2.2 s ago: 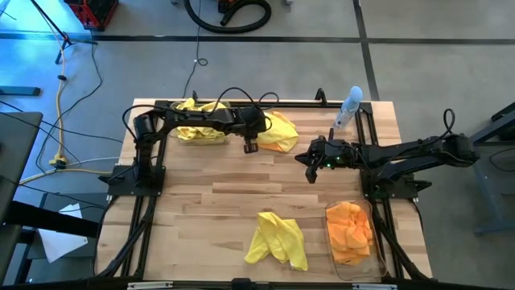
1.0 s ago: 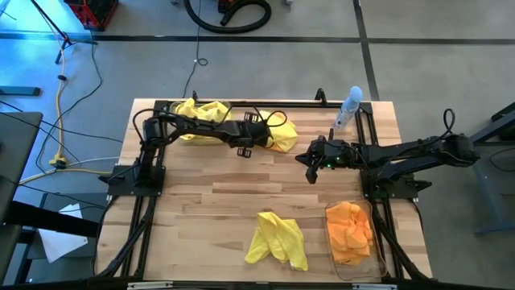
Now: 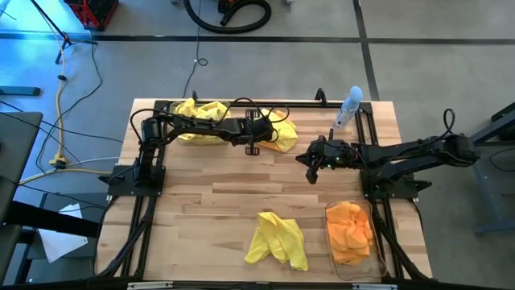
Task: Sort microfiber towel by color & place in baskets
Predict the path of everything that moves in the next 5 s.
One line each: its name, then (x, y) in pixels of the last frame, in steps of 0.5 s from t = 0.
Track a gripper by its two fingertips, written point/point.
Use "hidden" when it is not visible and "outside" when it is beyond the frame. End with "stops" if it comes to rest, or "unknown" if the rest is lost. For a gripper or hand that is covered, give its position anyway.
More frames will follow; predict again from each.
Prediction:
yellow microfiber towel: (276, 130) (271, 127) (254, 117) (212, 100) (205, 112) (209, 126) stops
robot's left gripper: (259, 128)/(259, 130) (259, 127)/(259, 127) (239, 88)/(239, 88) (187, 63)/(187, 63) (186, 84)/(186, 84) (199, 102)/(199, 102) (211, 122)/(211, 122) (211, 125)/(214, 126) (208, 112)/(212, 113) (209, 122)/(212, 123) (212, 135)/(214, 135)

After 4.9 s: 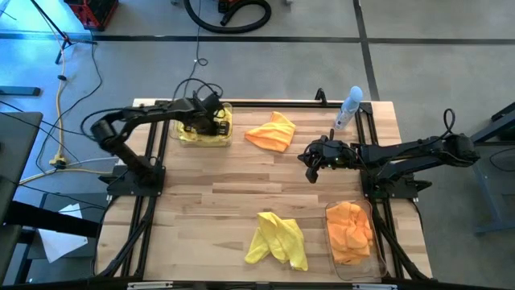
orange microfiber towel: (272, 133) (272, 133) (272, 133) (272, 133) (272, 133) (272, 133) (272, 133) (272, 133) (272, 133) (272, 133) (286, 145)
robot's left gripper: (212, 132)/(214, 133) (212, 133)/(214, 133) (208, 124)/(211, 124) (199, 116)/(201, 116) (198, 125)/(201, 125) (198, 115)/(201, 116) (213, 138)/(215, 140) (224, 165)/(224, 168) (224, 169)/(224, 172) (224, 170)/(224, 173) (228, 165)/(228, 168)
robot's right gripper: (298, 158)/(298, 157) (298, 158)/(298, 157) (298, 158)/(298, 157) (298, 158)/(298, 157) (298, 158)/(298, 157) (298, 158)/(299, 157) (298, 158)/(299, 157) (288, 150)/(289, 148) (271, 143)/(275, 136) (277, 140)/(281, 135) (285, 146)/(286, 146)

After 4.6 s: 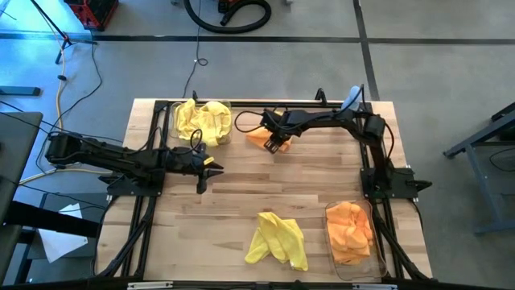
orange microfiber towel: (272, 133) (290, 148) (308, 162) (326, 177) (355, 217) (363, 232) (357, 232) (351, 231) stops
robot's right gripper: (277, 141)/(281, 137) (288, 147)/(288, 146) (309, 161)/(309, 161) (342, 174)/(342, 174) (380, 217)/(380, 217) (377, 228)/(377, 228) (359, 229)/(359, 229) (348, 236)/(348, 236) (342, 238)/(347, 236) (345, 232)/(354, 229) (354, 226)/(363, 223)

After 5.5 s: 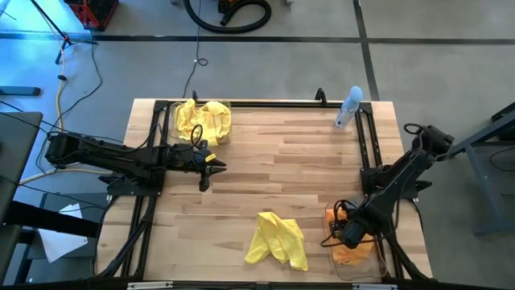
yellow microfiber towel: (278, 241) (278, 241) (278, 241) (278, 241) (278, 241) (278, 241) (278, 241) (278, 241) (278, 241) (276, 239) (251, 192)
robot's left gripper: (226, 166)/(226, 169) (226, 166)/(226, 169) (226, 166)/(226, 169) (226, 166)/(226, 169) (227, 167)/(227, 170) (243, 185)/(243, 188) (263, 206)/(262, 209) (267, 217)/(266, 220) (266, 210)/(265, 213) (264, 204)/(264, 204) (240, 155)/(240, 155)
robot's right gripper: (347, 232)/(355, 230) (346, 231)/(354, 229) (351, 219)/(359, 216) (327, 192)/(334, 187) (292, 182)/(293, 179) (295, 171)/(295, 170) (294, 171)/(294, 171) (292, 173)/(293, 172) stops

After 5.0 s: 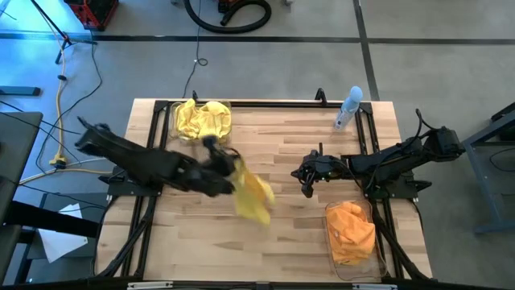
yellow microfiber towel: (251, 192) (201, 122) (173, 106) (183, 111) (193, 121) (195, 124) stops
robot's left gripper: (240, 155)/(240, 155) (177, 90)/(177, 90) (145, 57)/(145, 57) (166, 59)/(166, 59) (176, 102)/(176, 102) (199, 121)/(199, 121) (196, 126)/(203, 128) (195, 127)/(203, 129) (193, 120)/(201, 120) (190, 129)/(198, 130) (198, 122)/(206, 122)

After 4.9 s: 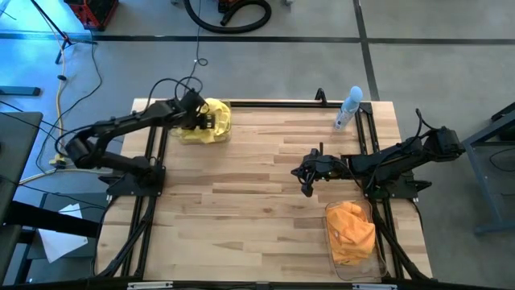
robot's left gripper: (197, 124)/(205, 124) (199, 129)/(207, 129) (199, 127)/(207, 127) (190, 114)/(198, 114) (199, 115)/(207, 115) (200, 121)/(208, 121) (198, 111)/(206, 111) (216, 123)/(222, 128) (229, 159)/(229, 160) (214, 164)/(214, 164) (203, 165)/(203, 165)

